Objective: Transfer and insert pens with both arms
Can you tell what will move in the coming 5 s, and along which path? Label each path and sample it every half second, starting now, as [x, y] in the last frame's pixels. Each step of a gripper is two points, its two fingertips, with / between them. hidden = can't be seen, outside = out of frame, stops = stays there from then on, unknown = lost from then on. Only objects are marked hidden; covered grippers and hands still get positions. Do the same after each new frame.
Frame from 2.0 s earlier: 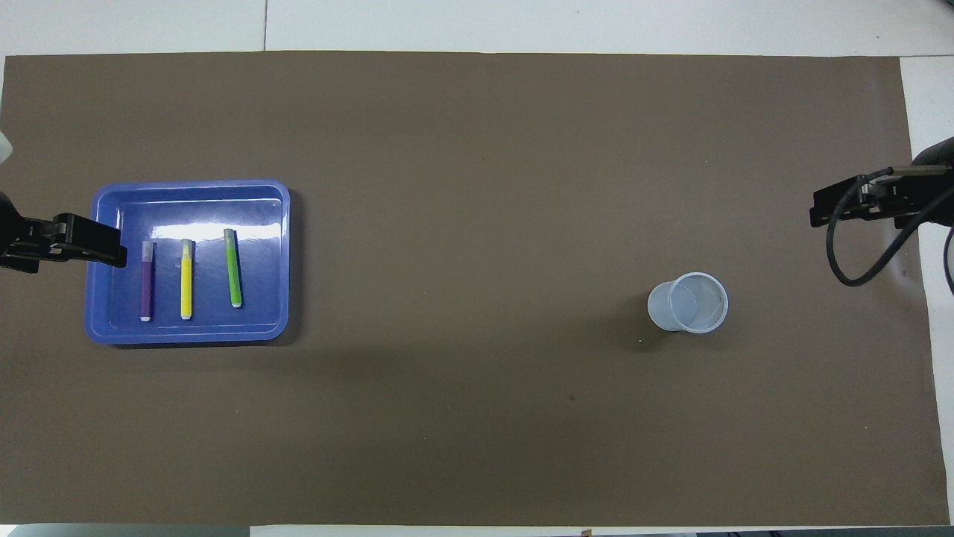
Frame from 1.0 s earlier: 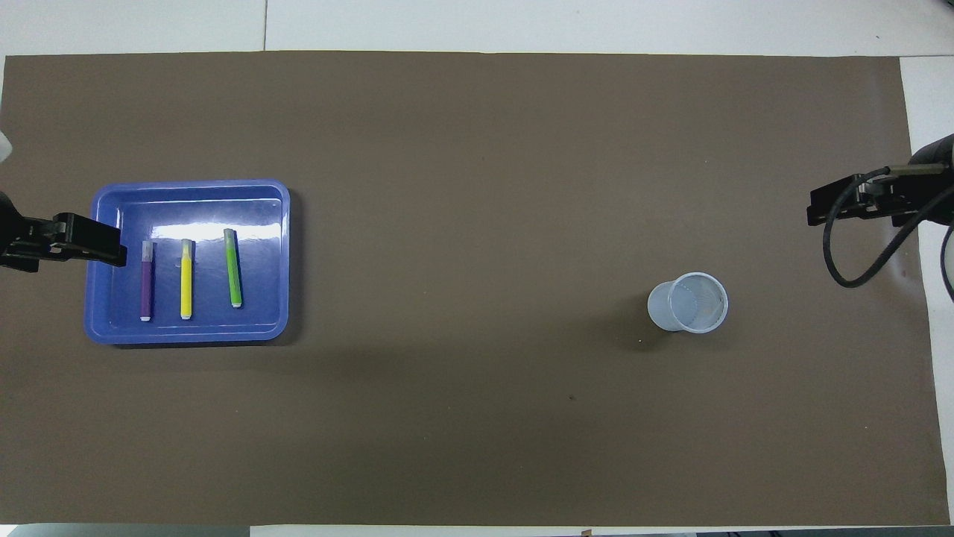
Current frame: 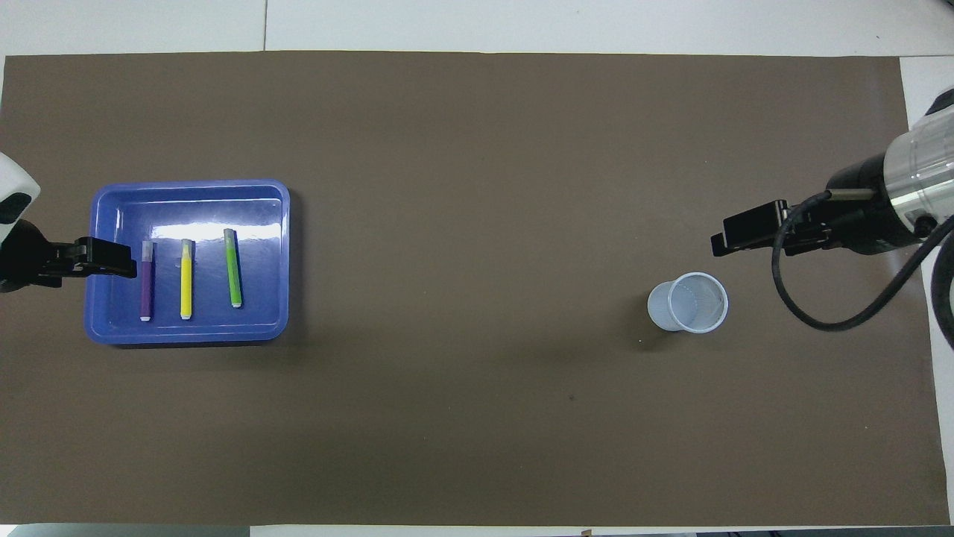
purple pen: [146, 280] [146, 280] [146, 280] [146, 280] [146, 280] [145, 279] [140, 268] [206, 268] [279, 261] [342, 261] [356, 272]
robot's left gripper: [138, 274]/[71, 282] [143, 277]/[89, 276] [163, 272]/[115, 269] [167, 269]/[128, 267] [156, 266]/[145, 265] [159, 263]/[150, 263] [146, 246]/[137, 248] [199, 244]/[190, 253] [272, 249]/[267, 262] [340, 262]/[337, 276] [346, 271]/[343, 285]
robot's right gripper: [776, 252]/[710, 252] [738, 250]/[679, 239] [680, 252]/[629, 214] [602, 256]/[558, 204] [577, 262]/[535, 206] [577, 263]/[536, 207] [575, 264]/[533, 209] [573, 265]/[530, 210] [518, 265]/[476, 205] [452, 306]/[401, 252] [442, 316]/[383, 278]

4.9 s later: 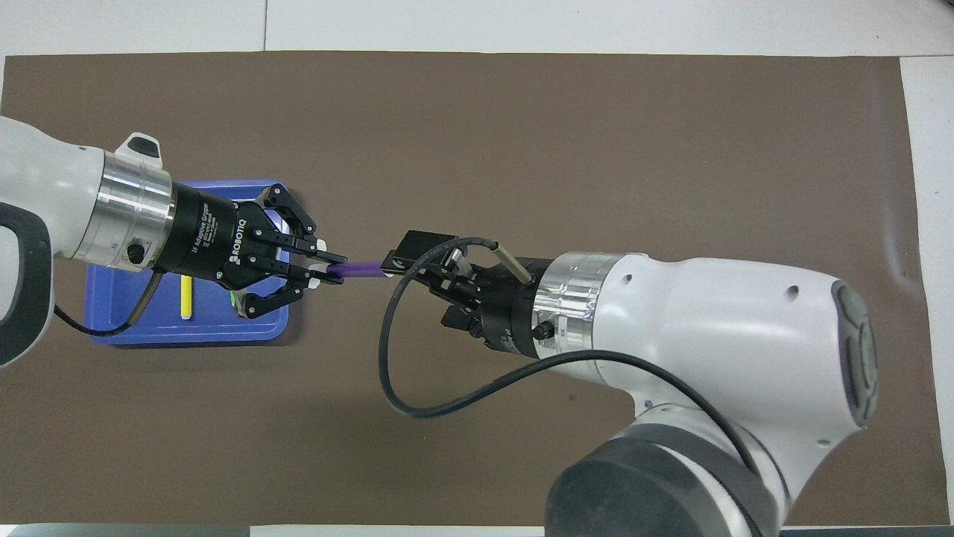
purple pen: [355, 270] [362, 280] [365, 277] [365, 274] [363, 272] [361, 271] [363, 270] [375, 272] [497, 279] hidden [699, 264]
robot's left gripper: [343, 269]/[340, 283] [355, 276]/[352, 290] [355, 272]/[353, 286] [356, 271]/[353, 285] [356, 267]/[353, 281] [354, 264]/[352, 278] [358, 266]/[356, 280] [355, 248]/[351, 288] [345, 229]/[327, 308] [289, 254]/[257, 319] [207, 260]/[161, 299]
robot's right gripper: [443, 319]/[383, 280] [419, 295]/[364, 255] [405, 304]/[359, 277] [418, 272]/[377, 243] [408, 276]/[371, 251] [405, 281]/[373, 260] [392, 273]/[379, 265] [394, 275]/[382, 267] [502, 278]/[488, 275] [654, 242]/[640, 245] [730, 236]/[717, 241]

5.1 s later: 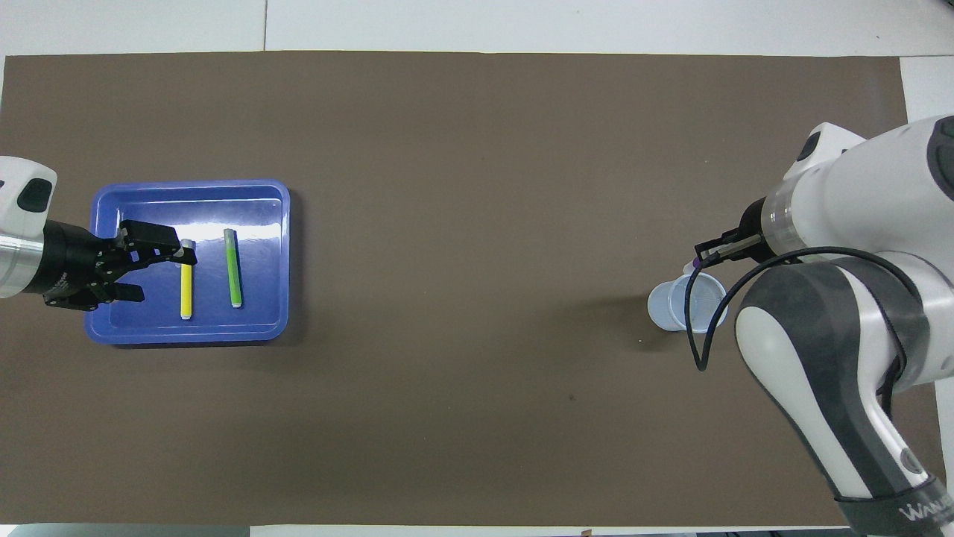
purple pen: [699, 264] [703, 280] [699, 298] [697, 299] [699, 297] [696, 297] hidden hidden hidden hidden hidden
yellow pen: [186, 279] [186, 279] [186, 279] [186, 279] [186, 279] [186, 279] [180, 279] [169, 274] [199, 267] [336, 270] [371, 257]
robot's left gripper: [194, 259]/[145, 293] [193, 253]/[143, 269] [194, 253]/[145, 263] [192, 259]/[140, 257] [200, 268]/[157, 260] [201, 270]/[173, 264] [190, 266]/[182, 264] [177, 258]/[168, 258] [233, 243]/[223, 249] [324, 256]/[318, 268] [366, 251]/[363, 264]
robot's right gripper: [726, 245]/[714, 249] [731, 274]/[719, 278] [732, 294]/[716, 298] [749, 274]/[689, 290] [706, 274]/[648, 280] [673, 289]/[620, 267] [621, 289]/[573, 251] [569, 290]/[522, 245] [540, 314]/[488, 270] [510, 317]/[459, 267] [452, 330]/[398, 282]

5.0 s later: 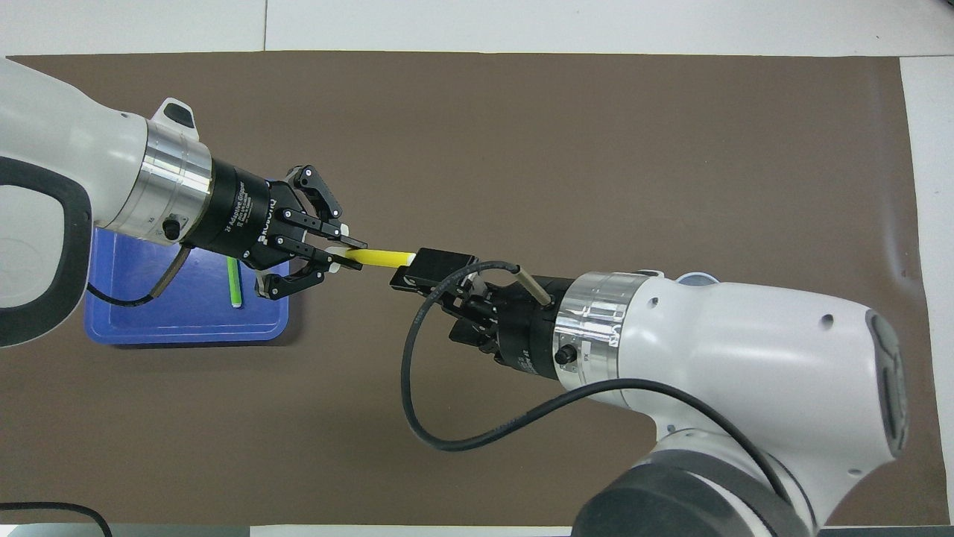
yellow pen: [373, 257] [391, 263] [398, 275] [400, 276] [400, 276] [400, 276] [403, 277] [434, 289] [593, 272] [683, 272] [712, 283]
robot's left gripper: [367, 251]/[364, 265] [385, 267]/[382, 280] [386, 269]/[383, 282] [387, 269]/[384, 283] [387, 269]/[383, 283] [387, 269]/[384, 282] [388, 268]/[384, 282] [381, 231]/[370, 290] [310, 212]/[280, 282] [239, 250]/[190, 290] [229, 254]/[176, 266]
robot's right gripper: [451, 329]/[397, 281] [431, 307]/[394, 274] [433, 295]/[400, 264] [422, 287]/[406, 272] [424, 287]/[406, 270] [432, 279]/[414, 262] [427, 276]/[418, 266] [443, 290]/[432, 284] [600, 263]/[588, 266] [725, 246]/[713, 252] [736, 274]/[725, 280]

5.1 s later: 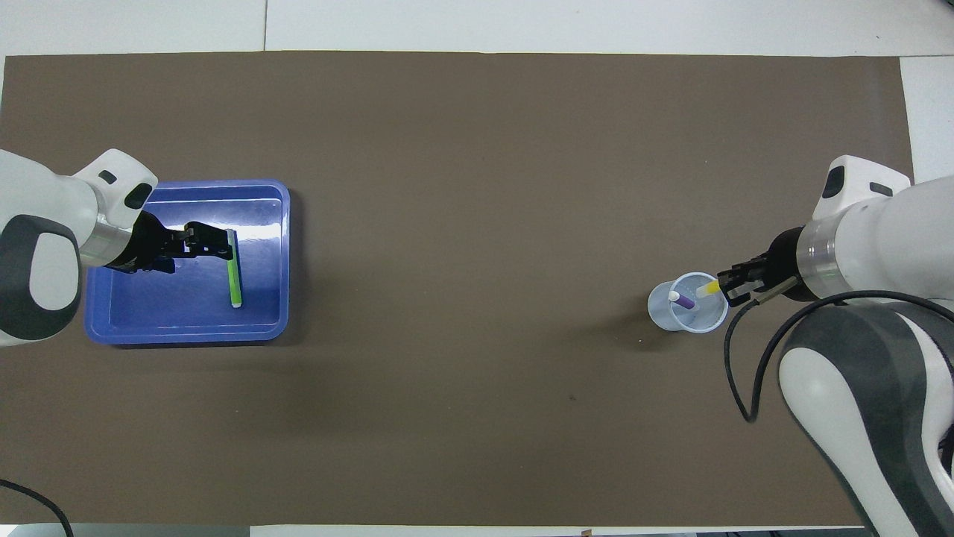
green pen: [232, 268] [232, 268] [232, 268] [235, 268] [226, 267] [262, 264] [311, 261] [357, 268] [386, 279] [396, 286] [397, 285]
robot's left gripper: [233, 255]/[180, 263] [247, 260]/[202, 259] [253, 261]/[215, 263] [243, 260]/[234, 260] [236, 261]/[227, 262] [227, 244]/[218, 250] [298, 243]/[292, 256] [355, 261]/[352, 275] [386, 273]/[383, 288] [394, 280]/[391, 294] [394, 278]/[391, 292]
robot's right gripper: [738, 277]/[727, 283] [722, 283]/[711, 289] [757, 266]/[705, 296] [712, 276]/[656, 297] [601, 302]/[539, 289] [553, 309]/[496, 277] [522, 304]/[469, 263] [493, 308]/[440, 266] [455, 310]/[405, 276] [435, 304]/[396, 279] [422, 294]/[406, 283]

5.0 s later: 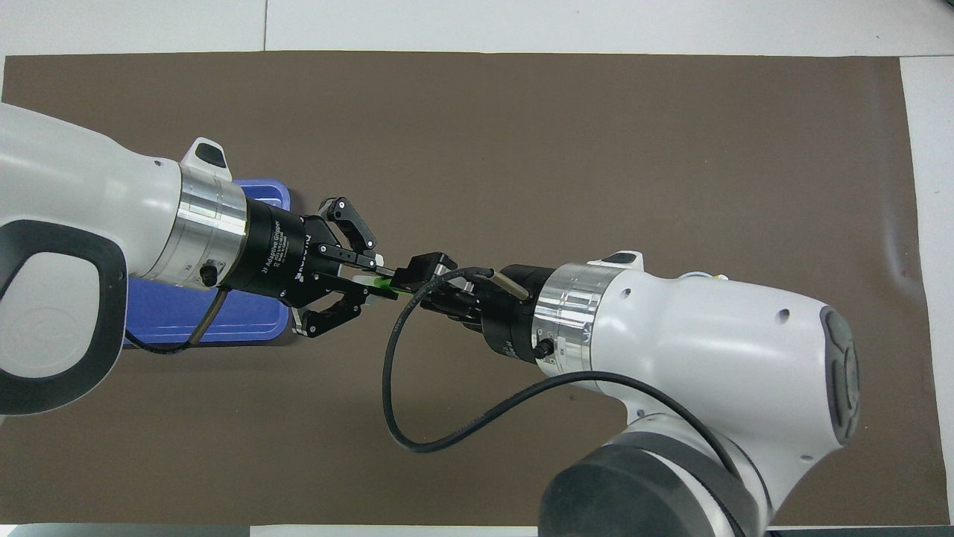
green pen: [396, 285] [402, 282] [507, 285] [680, 280] [717, 293] [705, 302] [689, 306] [678, 309] stops
robot's left gripper: [395, 279]/[392, 293] [399, 278]/[397, 292] [394, 253]/[383, 308] [370, 228]/[352, 309] [357, 231]/[332, 307] [321, 230]/[283, 297] [191, 250]/[117, 280] [145, 280]/[60, 282] [163, 271]/[84, 272] [152, 263]/[70, 264] [152, 262]/[71, 263]
robot's right gripper: [424, 295]/[404, 282] [426, 291]/[415, 284] [486, 295]/[475, 290] [714, 265]/[703, 268] [740, 290]/[729, 296] [732, 298]/[721, 304] [775, 259]/[718, 289] [902, 251]/[823, 283] [927, 246]/[844, 254] [931, 237]/[850, 243] [952, 229]/[867, 233]

